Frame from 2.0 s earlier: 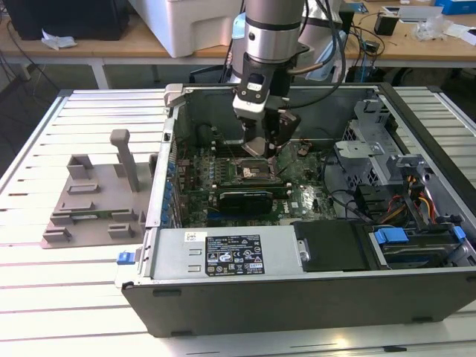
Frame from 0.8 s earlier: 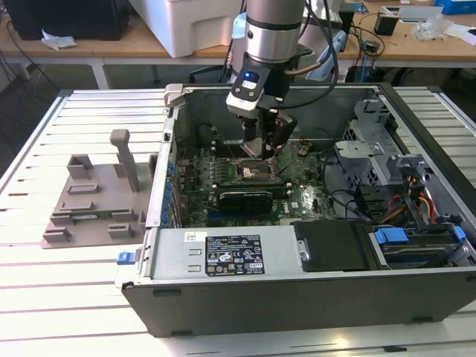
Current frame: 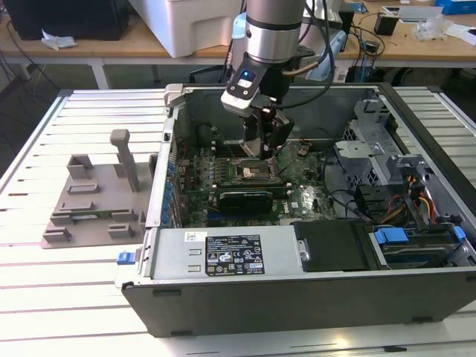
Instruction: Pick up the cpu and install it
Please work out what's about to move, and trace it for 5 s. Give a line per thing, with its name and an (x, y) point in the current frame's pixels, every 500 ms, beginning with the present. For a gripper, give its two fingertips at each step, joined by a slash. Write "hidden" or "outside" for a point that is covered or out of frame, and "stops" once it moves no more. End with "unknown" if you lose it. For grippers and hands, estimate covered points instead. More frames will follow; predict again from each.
square silver CPU: (255, 148) (255, 148) (255, 148) (255, 149) (254, 149) (255, 151) (255, 153) (255, 156) (255, 159) (255, 162) (254, 164)
gripper: (263, 157)/(251, 143) (263, 157)/(251, 143) (262, 157)/(251, 143) (261, 157)/(252, 143) (260, 158)/(252, 143) (258, 159)/(253, 143) (260, 163)/(256, 148) (260, 165)/(256, 150) (259, 166)/(255, 151) (258, 170)/(255, 155) (257, 175)/(254, 160)

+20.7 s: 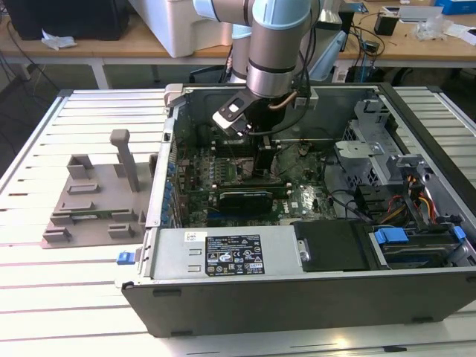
gripper: (257, 175)/(253, 157) (257, 175)/(253, 156) (257, 172)/(253, 154) (256, 167)/(254, 157) (255, 162)/(255, 162) (254, 165)/(254, 164) (254, 168)/(254, 168) (254, 169)/(254, 169) (257, 170)/(257, 169) (259, 162)/(259, 162) (260, 150)/(260, 149)

